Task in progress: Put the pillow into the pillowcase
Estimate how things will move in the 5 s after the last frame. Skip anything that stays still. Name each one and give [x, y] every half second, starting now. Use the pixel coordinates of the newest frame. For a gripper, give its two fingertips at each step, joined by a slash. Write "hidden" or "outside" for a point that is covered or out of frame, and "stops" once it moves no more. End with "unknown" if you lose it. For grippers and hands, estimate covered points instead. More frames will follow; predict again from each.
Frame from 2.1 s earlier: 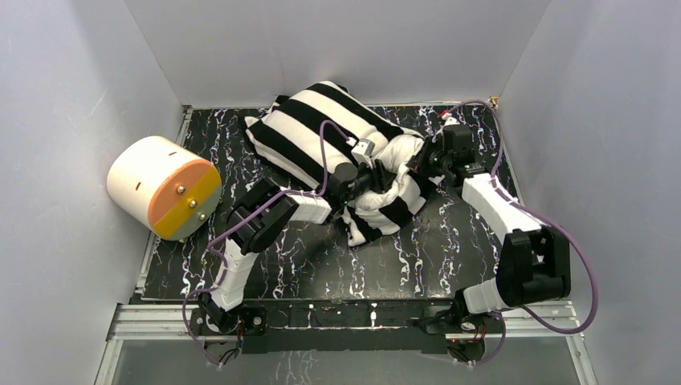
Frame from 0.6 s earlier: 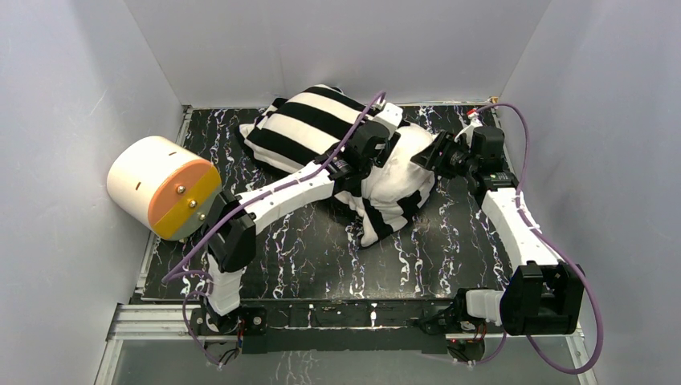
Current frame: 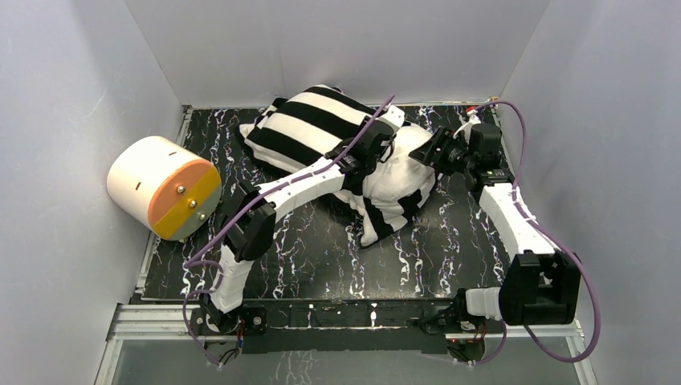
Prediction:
white pillow: [343, 151] [336, 152] [325, 156] [322, 157] [322, 157] [322, 157] [312, 150] [310, 149] stops
black and white striped pillowcase: [336, 155] [334, 156] [323, 160] [319, 162] [319, 162] [319, 162] [310, 155] stops
robot's left gripper: [360, 137]/[371, 143] [389, 146]/[391, 147] [392, 162]/[393, 162] [373, 149]/[390, 154] [378, 174]/[393, 181] [388, 174]/[395, 176] [372, 169]/[377, 170] [369, 169]/[374, 170] stops
robot's right gripper: [411, 153]/[424, 159] [388, 151]/[397, 156] [382, 152]/[387, 154] [387, 156]/[397, 158] [406, 166]/[419, 169] [416, 177]/[427, 182] [396, 182]/[404, 186] [381, 174]/[391, 179] [393, 176]/[393, 176] [374, 166]/[374, 166] [361, 180]/[364, 179]

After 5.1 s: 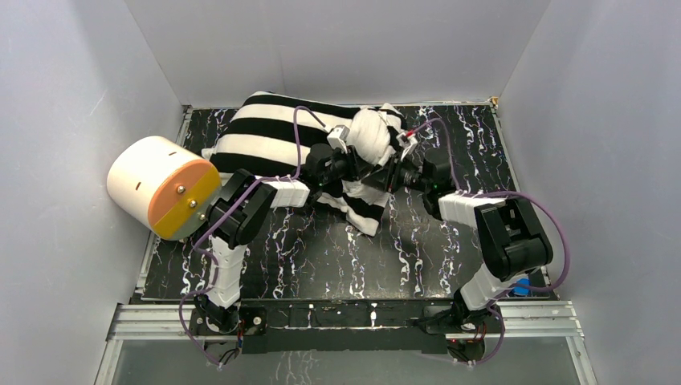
robot's left gripper: [365, 170]/[370, 171] [366, 171]/[371, 172] [366, 173]/[371, 173] [364, 171]/[370, 171] [370, 143]/[377, 143] [366, 154]/[372, 154] [366, 154]/[372, 155] [366, 154]/[372, 155] [365, 153]/[370, 153] [366, 151]/[371, 151] [369, 147]/[374, 146]
robot's right gripper: [361, 179]/[364, 178] [372, 164]/[383, 164] [388, 150]/[399, 152] [391, 152]/[391, 152] [393, 152]/[393, 152] [402, 150]/[412, 152] [393, 138]/[402, 139] [394, 139]/[394, 139] [381, 131]/[381, 131] [374, 122]/[374, 122] [373, 119]/[373, 119]

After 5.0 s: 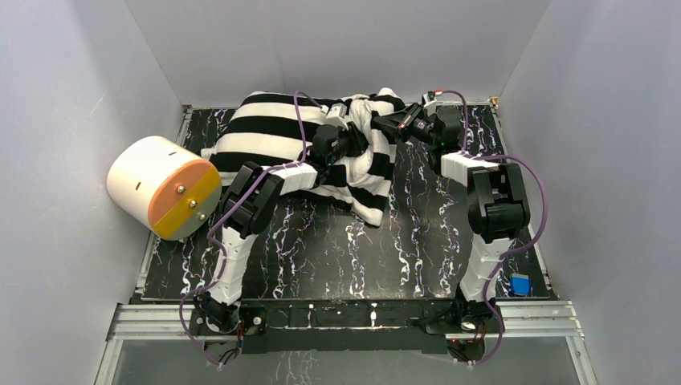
white pillow: [304, 144] [304, 143] [304, 143] [304, 143] [304, 143] [304, 143] [305, 143] [309, 144] [322, 138] [329, 135] [329, 135]
black and white striped pillowcase: [306, 149] [306, 148] [305, 148] [305, 148] [305, 148] [306, 148] [306, 150] [309, 151] [319, 145] [325, 141] [324, 139]
robot's left gripper: [369, 148]/[373, 147] [376, 154]/[380, 153] [376, 154]/[380, 154] [376, 154]/[380, 154] [375, 154]/[379, 153] [373, 153]/[378, 152] [371, 153]/[376, 152] [359, 145]/[371, 150] [360, 185]/[362, 217] [391, 203]/[385, 231] [396, 190]/[396, 192]
robot's right gripper: [373, 117]/[373, 117] [371, 131]/[378, 133] [379, 162]/[387, 162] [389, 168]/[393, 168] [387, 165]/[387, 165] [376, 157]/[376, 157] [373, 155]/[373, 155] [387, 151]/[387, 151] [393, 110]/[393, 110] stops

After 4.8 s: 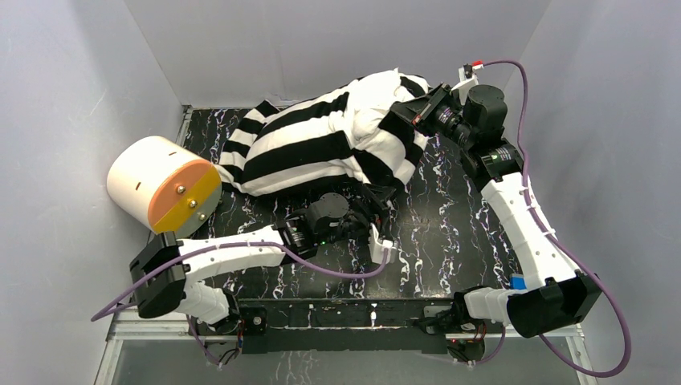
white pillow: [329, 135] [330, 135] [333, 117] [343, 105] [340, 100] [340, 100] [345, 96] [350, 93] [361, 115] [372, 138] [415, 121]
black and white striped pillowcase: [325, 139] [322, 139] [327, 118] [339, 106] [338, 101] [339, 101] [346, 97] [352, 93] [360, 118] [368, 144] [414, 125]
robot's left gripper: [394, 190]/[389, 216] [406, 140]/[407, 143] [360, 50]/[363, 52] [355, 20]/[359, 21] [341, 12]/[345, 14] [333, 12]/[337, 14] [328, 15]/[332, 16] [315, 17]/[319, 17] [332, 47]/[335, 47] [303, 9]/[307, 9] [323, 4]/[327, 4]
robot's right gripper: [393, 106]/[393, 106] [400, 104]/[404, 106] [421, 125]/[449, 110] [419, 173]/[447, 158] [426, 145]/[456, 128] [440, 132]/[466, 116] [441, 112]/[441, 112] [508, 4]/[508, 4] outside outside outside

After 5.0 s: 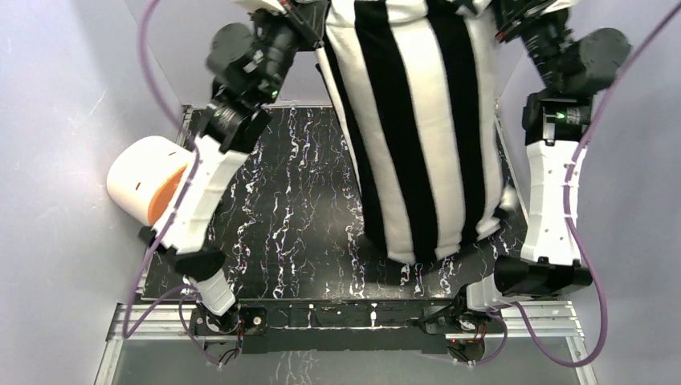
white pillow: [419, 118] [387, 40] [373, 166] [374, 124] [323, 128] [384, 143] [403, 162] [417, 137] [369, 120] [368, 114] [391, 123]
black and white striped pillowcase: [419, 122] [388, 43] [373, 171] [373, 131] [322, 133] [385, 146] [405, 167] [418, 147] [370, 127] [370, 121] [391, 134]
robot's left gripper: outside outside [312, 28]/[316, 27] [274, 12]/[276, 12] [319, 62]/[321, 61] [287, 22]/[289, 21] outside [304, 0]/outside outside [312, 6]/[315, 6] [324, 36]/[327, 35]
robot's right gripper: outside outside [460, 10]/[460, 10] outside [429, 29]/[429, 29] [374, 68]/[374, 68] [396, 62]/[396, 62] [431, 43]/[431, 43] [453, 12]/[453, 12] outside outside

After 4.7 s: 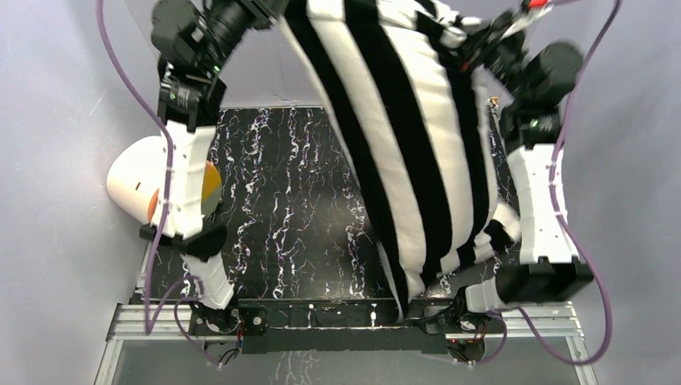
white pillow: [409, 120] [375, 125] [356, 122] [405, 157] [414, 166] [411, 166] [368, 98] [419, 112] [413, 116] [329, 80] [332, 125]
black and white striped pillowcase: [412, 131] [372, 136] [357, 131] [404, 163] [413, 173] [411, 173] [368, 106] [421, 121] [415, 124] [329, 85] [332, 130]
robot's left gripper: outside outside outside [240, 21]/[249, 26] [287, 92]/[296, 121] [310, 98]/[319, 127] [282, 4]/[284, 5] outside [289, 17]/[291, 16] outside [267, 114]/[269, 115]
robot's right gripper: [444, 24]/[444, 24] [439, 2]/[439, 2] outside [469, 17]/[469, 17] [446, 28]/[446, 28] [445, 32]/[445, 32] outside [465, 26]/[465, 26] [449, 5]/[449, 5] outside [434, 90]/[437, 85]

